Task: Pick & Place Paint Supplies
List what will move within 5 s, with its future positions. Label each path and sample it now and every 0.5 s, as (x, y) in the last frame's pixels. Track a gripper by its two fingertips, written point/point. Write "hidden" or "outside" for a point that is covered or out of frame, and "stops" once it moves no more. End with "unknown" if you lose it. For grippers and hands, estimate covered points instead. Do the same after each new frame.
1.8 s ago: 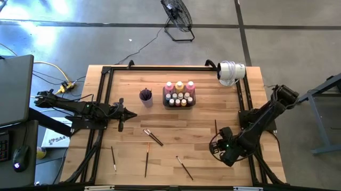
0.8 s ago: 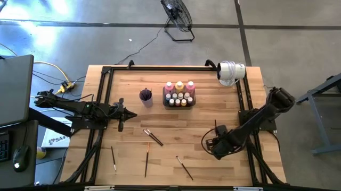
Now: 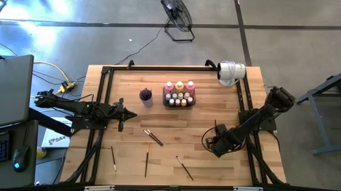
dark-handled paintbrush: (216, 133) (215, 133) (213, 132) (212, 126) (209, 116) (200, 107) (185, 100) (177, 98) (172, 96) (168, 95) (167, 111)
robot's right gripper: (215, 142)/(218, 141) (218, 142)/(218, 142) (217, 141)/(217, 141) (216, 134)/(216, 134) (214, 122)/(214, 122) (206, 111)/(206, 110) (188, 101)/(188, 101) (179, 99)/(179, 99) (173, 90)/(173, 90) (172, 97)/(172, 97) (177, 108)/(177, 108)

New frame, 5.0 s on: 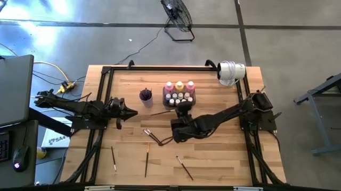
dark-handled paintbrush: (167, 111) (161, 123) (159, 129) (158, 134) (158, 132) (157, 132) (157, 132) (157, 132) (157, 132) (150, 124) (135, 113)
robot's left gripper: (138, 112)/(138, 113) (140, 113)/(140, 117) (150, 126)/(151, 129) (156, 136)/(157, 140) (156, 137)/(157, 140) (156, 138)/(156, 138) (156, 138)/(156, 138) (156, 138)/(156, 138) (158, 135)/(158, 135) (159, 129)/(159, 129) (138, 113)/(138, 113)
robot's right gripper: (177, 108)/(177, 108) (173, 116)/(173, 116) (167, 120)/(167, 120) (168, 122)/(168, 122) (168, 123)/(168, 123) (167, 123)/(167, 123) (168, 123)/(168, 123) (168, 121)/(168, 121) (183, 119)/(184, 117) (194, 125)/(194, 125) (188, 132)/(188, 131)

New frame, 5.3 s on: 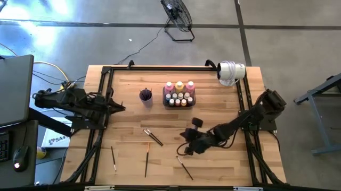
dark-handled paintbrush: (121, 108) (128, 112) (128, 111) (128, 111) (129, 111) (129, 111) (129, 111) (130, 110) (133, 110) (135, 110) (136, 109)
robot's left gripper: (127, 109)/(127, 109) (132, 113)/(132, 114) (133, 112)/(133, 113) (133, 112)/(133, 113) (133, 113)/(133, 113) (133, 113)/(133, 113) (133, 113)/(133, 113) (135, 110)/(135, 110) (138, 112)/(138, 112) stops
robot's right gripper: (181, 134)/(181, 134) (161, 121)/(161, 121) (158, 111)/(158, 111) (150, 109)/(150, 109) (141, 104)/(142, 104) (141, 108)/(142, 104) (134, 111)/(135, 106) (133, 112)/(134, 107) (133, 110)/(134, 105) stops

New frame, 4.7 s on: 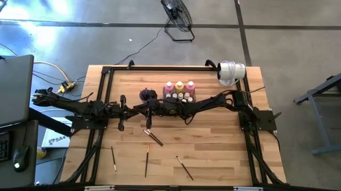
dark-handled paintbrush: (136, 110) (136, 109) (137, 106) (139, 99) (143, 93) (146, 93) (146, 96) stops
robot's left gripper: (139, 113)/(139, 113) (139, 111)/(139, 112) (139, 108)/(139, 114) (139, 107)/(139, 114) (137, 107)/(138, 114) (137, 106)/(138, 112) (137, 106)/(138, 112) (137, 106)/(138, 112) (137, 104)/(138, 110) stops
robot's right gripper: (134, 108)/(134, 107) (134, 107)/(134, 107) (135, 108)/(135, 108) (139, 98)/(139, 98) (141, 88)/(141, 87) (145, 90)/(146, 90) (145, 92)/(146, 88) (155, 105)/(155, 100) (181, 121)/(181, 118) (183, 126)/(183, 126) (175, 143)/(175, 143)

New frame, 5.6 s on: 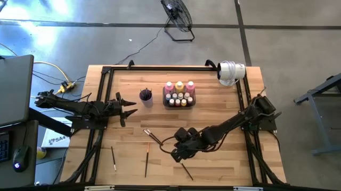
robot's right gripper: (175, 146)/(175, 145) (177, 155)/(177, 155) (176, 157)/(176, 157) (174, 154)/(176, 152) (176, 156)/(177, 154) (177, 158)/(178, 156) (176, 156)/(178, 154) (175, 158)/(176, 156) (173, 160)/(175, 159) (173, 158)/(174, 157) (173, 157)/(173, 157)

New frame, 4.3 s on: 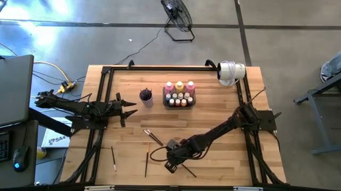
black paintbrush with silver ferrule: (185, 167) (185, 167) (185, 167) (185, 167) (185, 167) (185, 167) (186, 167) (185, 164) (177, 149) (158, 122) (142, 98)
robot's right gripper: (171, 160)/(171, 159) (173, 160)/(173, 160) (175, 159)/(175, 159) (174, 160)/(176, 157) (176, 159)/(178, 156) (174, 159)/(176, 157) (175, 160)/(176, 158) (176, 159)/(176, 159) (168, 144)/(168, 144) (143, 116)/(143, 116) (136, 92)/(136, 92)

